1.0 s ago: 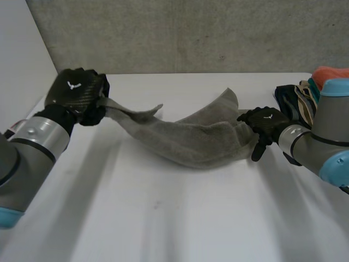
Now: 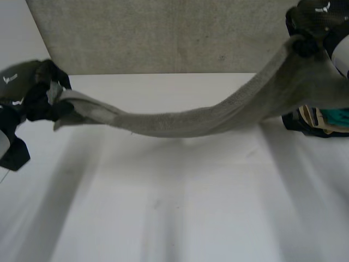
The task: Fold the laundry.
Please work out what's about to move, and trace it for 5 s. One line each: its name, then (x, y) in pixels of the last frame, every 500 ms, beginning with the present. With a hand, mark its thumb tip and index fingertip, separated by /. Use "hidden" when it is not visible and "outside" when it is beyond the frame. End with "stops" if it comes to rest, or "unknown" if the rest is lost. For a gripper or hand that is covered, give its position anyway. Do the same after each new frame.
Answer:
gray towel: (210, 106) (187, 131) (190, 137) (190, 135) (189, 131) (187, 127) (181, 134) (176, 52) (179, 113) (179, 132) (178, 130)
left robot hand: (71, 108)/(69, 91) (82, 137)/(79, 123) (85, 151)/(90, 118) (87, 143)/(92, 112) (88, 131)/(92, 108) (90, 118)/(91, 104) (77, 112)/(79, 98) (61, 56)/(61, 38) (85, 133)/(94, 104) (87, 163)/(100, 133) (81, 173)/(95, 144)
right robot hand: (296, 48)/(292, 34) (251, 82)/(243, 43) (269, 117)/(250, 81) (277, 121)/(260, 93) (280, 117)/(267, 96) (282, 112)/(273, 100) (288, 97)/(277, 86) (295, 51)/(286, 34) (281, 127)/(264, 95) (278, 152)/(259, 121) (280, 156)/(260, 130)

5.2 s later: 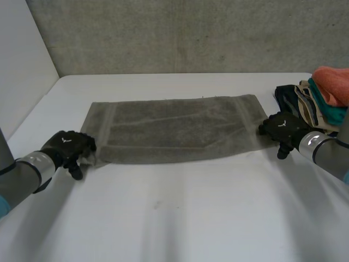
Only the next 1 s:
left robot hand: (79, 177)/(94, 149) (85, 160)/(93, 143) (88, 150)/(93, 140)
right robot hand: (281, 157)/(261, 133) (274, 141)/(259, 125) (269, 132)/(257, 120)

